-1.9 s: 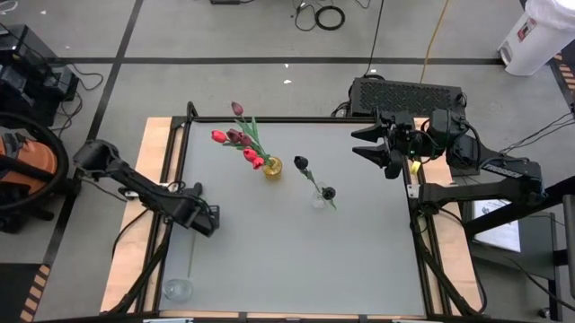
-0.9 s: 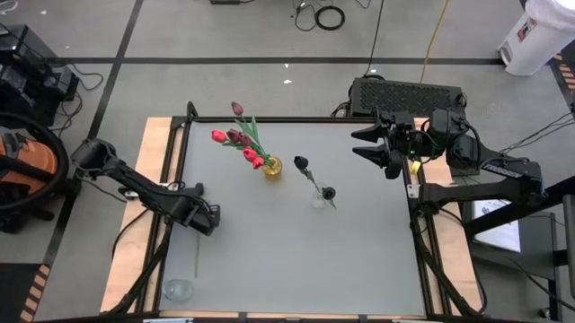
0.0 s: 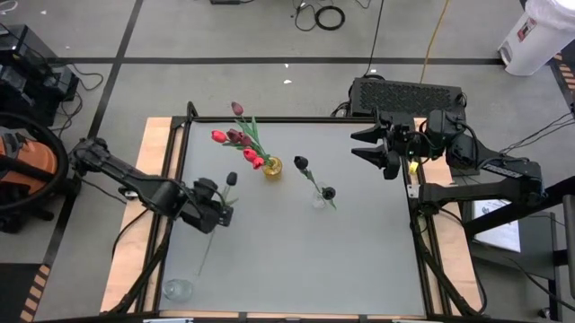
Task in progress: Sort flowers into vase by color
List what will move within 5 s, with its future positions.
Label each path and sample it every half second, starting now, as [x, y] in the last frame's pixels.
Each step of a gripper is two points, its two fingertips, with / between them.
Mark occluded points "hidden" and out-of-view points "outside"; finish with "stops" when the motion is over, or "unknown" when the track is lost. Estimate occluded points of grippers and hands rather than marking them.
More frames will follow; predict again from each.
black tulip with green stem: [217, 223] [221, 225] [242, 200] [263, 175] [283, 163] [295, 161] stops
robot's left gripper: [222, 211]/[222, 211] [227, 219]/[227, 219] [243, 194]/[243, 194] [262, 162]/[263, 162] [290, 158]/[290, 158] [299, 158]/[299, 158] stops
robot's right gripper: [351, 151]/[350, 137] [350, 143]/[352, 129] [350, 139]/[352, 128] [348, 135]/[346, 124] [330, 137]/[328, 125] [316, 148]/[312, 135] [293, 154]/[289, 139] [291, 155]/[287, 142] [289, 149]/[289, 148] stops

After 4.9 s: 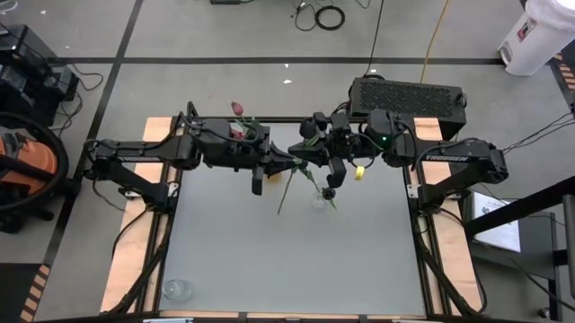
black tulip with green stem: [295, 164] [305, 162] [325, 146] [330, 145] [336, 143] [337, 143] [332, 146] [328, 151] [325, 157] [322, 164] [322, 168]
robot's left gripper: [299, 160]/[299, 161] [297, 160]/[296, 166] [267, 161]/[266, 166] [239, 176]/[239, 181] [217, 179]/[220, 184] [212, 174]/[215, 178] stops
robot's right gripper: [290, 151]/[290, 151] [299, 148]/[299, 148] [322, 132]/[322, 131] [348, 115]/[348, 115] [339, 120]/[339, 120] [327, 129]/[327, 129] [319, 132]/[319, 132] [316, 141]/[316, 141] [314, 145]/[314, 145] [312, 151]/[312, 151] [310, 156]/[310, 156]

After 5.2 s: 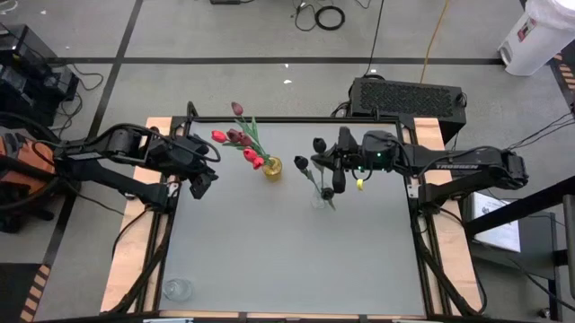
black tulip with green stem: [322, 170] [322, 174] [322, 174] [321, 174] [321, 174] [323, 171] [333, 159] [341, 150] [349, 141] [349, 138] [344, 138]
robot's left gripper: [214, 173]/[217, 178] [214, 173]/[217, 178] [214, 173]/[217, 178] [216, 173]/[219, 177] [216, 173]/[219, 177] [216, 172]/[219, 177] [216, 171]/[219, 176] [212, 156]/[215, 162] [200, 144]/[204, 149] stops
robot's right gripper: [311, 158]/[311, 158] [312, 164]/[312, 164] [313, 165]/[313, 165] [312, 165]/[312, 164] [311, 168]/[313, 161] [317, 166]/[319, 154] [334, 152]/[334, 141] [367, 148]/[367, 136] [369, 142]/[368, 131] [357, 138]/[356, 127] [355, 136]/[353, 125]

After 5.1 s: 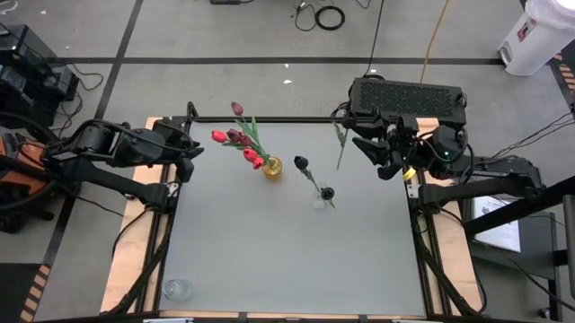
black tulip with green stem: [343, 138] [336, 137] [327, 143] [311, 159] [290, 183] [269, 207] [261, 216] stops
robot's left gripper: [200, 145]/[204, 150] [203, 148]/[206, 154] [203, 148]/[206, 154] [203, 150]/[207, 155] [203, 152]/[207, 157] [203, 152]/[207, 157] [207, 166]/[210, 171] [230, 188]/[232, 195] [252, 203]/[254, 210] [254, 217]/[256, 223] [258, 219]/[260, 224]
robot's right gripper: [353, 138]/[351, 127] [344, 135]/[343, 122] [327, 145]/[326, 131] [325, 150]/[323, 136] [325, 152]/[323, 138] [324, 156]/[323, 142] [338, 151]/[336, 137] [354, 149]/[352, 135] [350, 155]/[348, 141] [348, 159]/[347, 146] [348, 159]/[347, 146]

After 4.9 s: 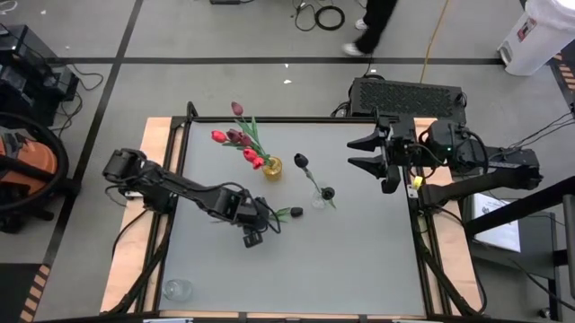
black tulip with green stem: [261, 216] [261, 216] [261, 216] [261, 216] [261, 217] [261, 217] [262, 216] [264, 216] [266, 212] [271, 195] [279, 168]
robot's left gripper: [257, 219]/[259, 224] [261, 213]/[263, 218] [262, 214]/[262, 220] [262, 211]/[262, 217] [262, 216]/[262, 221] [261, 215]/[262, 221] [261, 218]/[261, 219] [261, 217]/[261, 217] [261, 217]/[261, 217] [270, 199]/[270, 199] [278, 165]/[278, 165]
robot's right gripper: [348, 160]/[347, 146] [348, 159]/[347, 146] [348, 160]/[347, 146] [348, 160]/[347, 146] [348, 160]/[347, 146] [348, 160]/[347, 146] [348, 160]/[347, 146] [348, 160]/[347, 146] [347, 157]/[347, 144] [348, 150]/[347, 137] [345, 145]/[343, 132]

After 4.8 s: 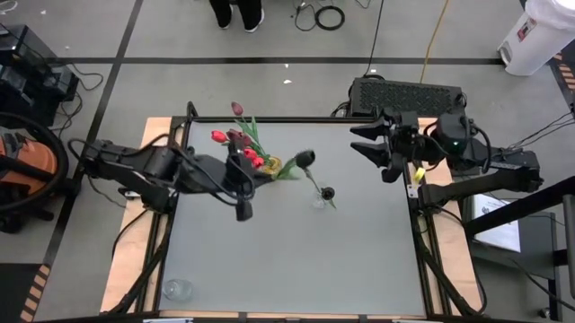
black tulip with green stem: [276, 176] [284, 156] [293, 141] [303, 146] [307, 143] [310, 146] [312, 149] [311, 150] [311, 151] [310, 153] [328, 142]
robot's left gripper: [274, 179]/[274, 179] [283, 151]/[283, 151] [291, 144]/[291, 144] [300, 150]/[300, 150] [305, 147]/[305, 147] [305, 147]/[305, 147] [309, 153]/[309, 153] [309, 156]/[309, 156] [309, 156]/[309, 156] [308, 157]/[308, 161] [294, 154]/[295, 162]
robot's right gripper: [351, 144]/[350, 131] [332, 142]/[330, 128] [318, 143]/[316, 129] [312, 148]/[309, 134] [311, 155]/[307, 141] [310, 150]/[307, 137] [312, 148]/[309, 135] [311, 147]/[308, 138] [310, 144]/[310, 144] [309, 147]/[309, 147] [317, 143]/[317, 143]

